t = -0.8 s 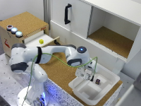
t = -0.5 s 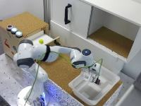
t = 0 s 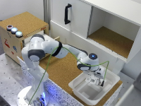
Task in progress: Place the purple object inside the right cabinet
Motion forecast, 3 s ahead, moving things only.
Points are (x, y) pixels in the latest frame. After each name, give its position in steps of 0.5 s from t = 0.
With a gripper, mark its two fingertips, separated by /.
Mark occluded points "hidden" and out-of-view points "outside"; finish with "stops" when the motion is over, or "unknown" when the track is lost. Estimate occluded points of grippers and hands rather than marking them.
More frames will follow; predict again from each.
gripper: (99, 79)/(91, 77) (103, 82)/(95, 79) (102, 82)/(95, 79) (100, 81)/(97, 80) (101, 77)/(98, 76) (97, 61)/(94, 60) (97, 48)/(94, 46)

